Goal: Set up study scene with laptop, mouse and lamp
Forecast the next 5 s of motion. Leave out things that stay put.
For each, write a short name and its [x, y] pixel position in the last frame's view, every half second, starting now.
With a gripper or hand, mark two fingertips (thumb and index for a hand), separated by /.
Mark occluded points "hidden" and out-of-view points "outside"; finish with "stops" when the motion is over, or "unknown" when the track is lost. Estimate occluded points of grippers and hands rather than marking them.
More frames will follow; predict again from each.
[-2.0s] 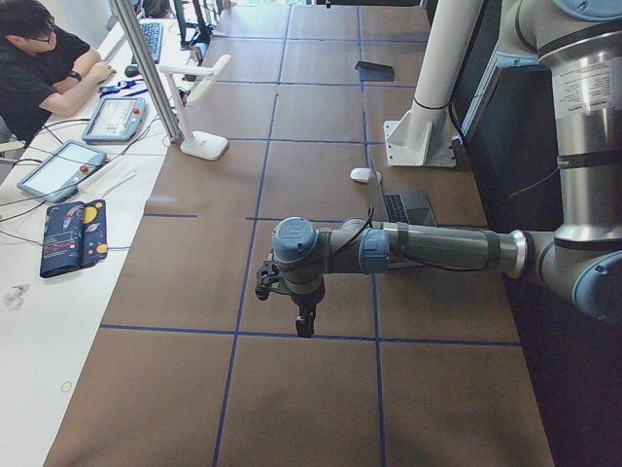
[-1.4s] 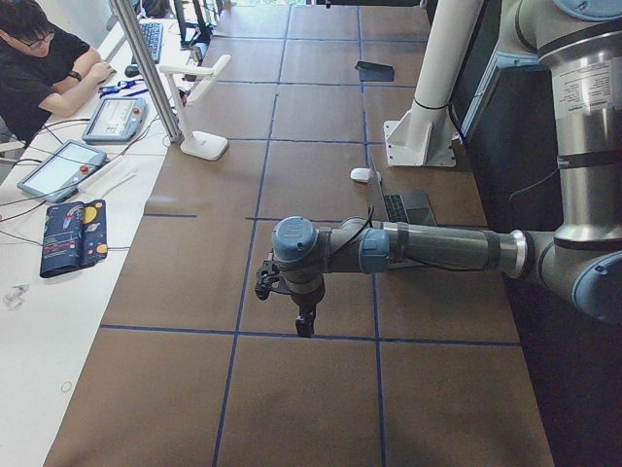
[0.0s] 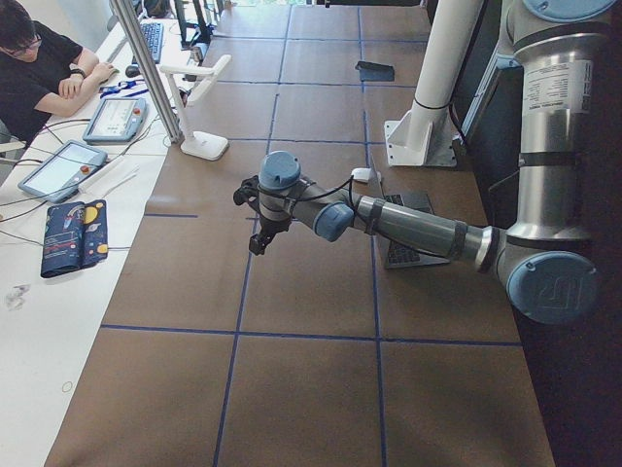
grey open laptop: [400, 222] [400, 222] [400, 222] [400, 222] [400, 222] [404, 220] [407, 218] [385, 221] [361, 223] [329, 210] [293, 184]
hand on the left: [107, 64]/[117, 70] [107, 64]/[117, 70] [107, 64]/[117, 69] [74, 53]/[84, 57] [41, 42]/[51, 44] [34, 40]/[45, 40] [30, 37]/[41, 35] [22, 40]/[26, 39] [13, 43]/[10, 44] [11, 43]/[4, 42] [13, 40]/[6, 36]
robot's left gripper: [260, 256]/[282, 234] [289, 197]/[313, 181] [337, 170]/[363, 158] [352, 194]/[380, 186] [363, 201]/[391, 193] [372, 202]/[395, 192] [371, 194]/[378, 192] [360, 189]/[361, 189] [335, 190]/[337, 190] [299, 164]/[301, 164] [265, 137]/[266, 138]

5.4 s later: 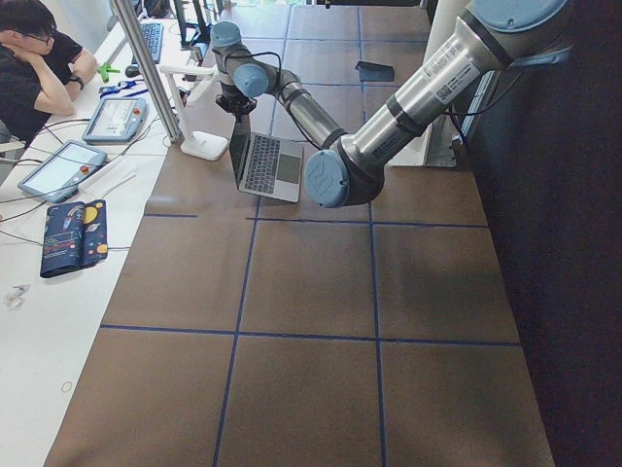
robot's left gripper: [241, 122]/[242, 122] [229, 125]/[238, 126] [220, 133]/[239, 134] [223, 175]/[249, 170] [232, 230]/[260, 216] [247, 296]/[267, 270] [281, 332]/[287, 297] [283, 330]/[288, 295] [283, 328]/[288, 293] [284, 321]/[289, 286] [286, 321]/[290, 286]
robot's right gripper: [329, 9]/[326, 2] [329, 9]/[326, 2] [329, 9]/[326, 2] [327, 7]/[324, 0] [325, 8]/[323, 2] [325, 12]/[324, 6] [332, 19]/[334, 13] [344, 29]/[346, 23] [352, 40]/[354, 34] [361, 57]/[363, 49] [367, 66]/[368, 57]

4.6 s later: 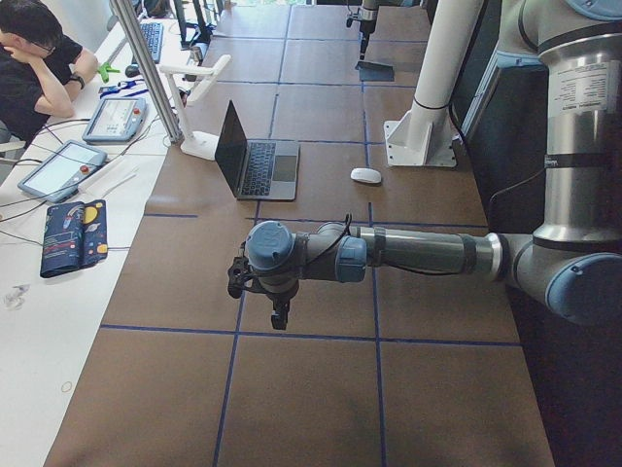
black mouse pad: [375, 72] [375, 72] [372, 74] [360, 79] [349, 84] [335, 91] [314, 103] [294, 116] [278, 126] stops
hand on the left: [12, 43]/[5, 35] [15, 45]/[6, 40] [23, 48]/[15, 46] [43, 57]/[41, 58] [62, 65]/[67, 69] [77, 71]/[85, 77] [77, 71]/[85, 77] [77, 71]/[85, 77] [77, 71]/[85, 77] [76, 71]/[85, 77] [68, 65]/[76, 67]
robot's left gripper: [284, 321]/[289, 286] [286, 321]/[291, 286] [286, 321]/[291, 287] [286, 321]/[291, 287] [286, 321]/[291, 286] [285, 319]/[291, 284] [284, 318]/[290, 283] [283, 316]/[289, 282] [282, 313]/[288, 279] [270, 297]/[281, 264] [274, 255]/[289, 228]
robot's right gripper: [362, 59]/[364, 51] [367, 66]/[368, 57] [366, 68]/[367, 64] [365, 66]/[365, 66] [352, 69]/[352, 69] [325, 81]/[325, 81] [301, 95]/[301, 95] [275, 113]/[275, 113] [267, 116]/[269, 114] [264, 102]/[270, 93] [274, 69]/[275, 58]

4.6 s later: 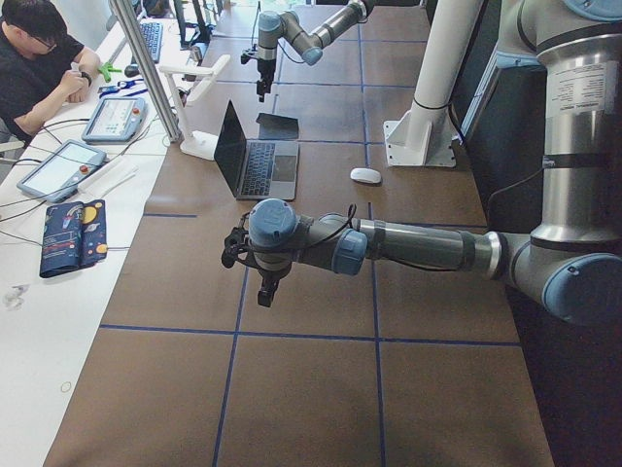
white computer mouse: [365, 175] hidden hidden hidden [365, 175] [365, 175] [365, 175] [360, 170] [352, 161] [339, 150] [313, 134]
hand on the left: [76, 71]/[85, 77] [67, 64]/[74, 65] [59, 57]/[64, 54] [57, 56]/[63, 53] [72, 69]/[81, 76] stops
robot's left gripper: [268, 294]/[281, 262] [275, 250]/[291, 223] [293, 220]/[304, 196] [312, 194]/[320, 173] [345, 185]/[351, 166] [369, 186]/[373, 169] [376, 185]/[380, 169] [375, 183]/[378, 168] [367, 181]/[369, 170] [350, 159]/[352, 147] [322, 136]/[324, 125]
robot's right gripper: [265, 99]/[270, 90] [276, 65]/[276, 54] [297, 29]/[291, 19] [322, 4]/outside stops

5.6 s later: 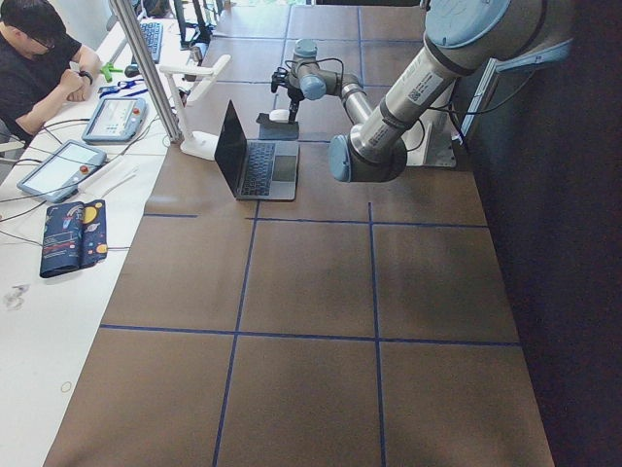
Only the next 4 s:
robot's left gripper: [292, 124]/[294, 114] [283, 126]/[285, 117] [283, 127]/[285, 117] [285, 126]/[289, 110] [296, 137]/[301, 121] [289, 169]/[298, 151] [264, 229]/[278, 209] [276, 302]/[286, 273] [298, 340]/[304, 305]

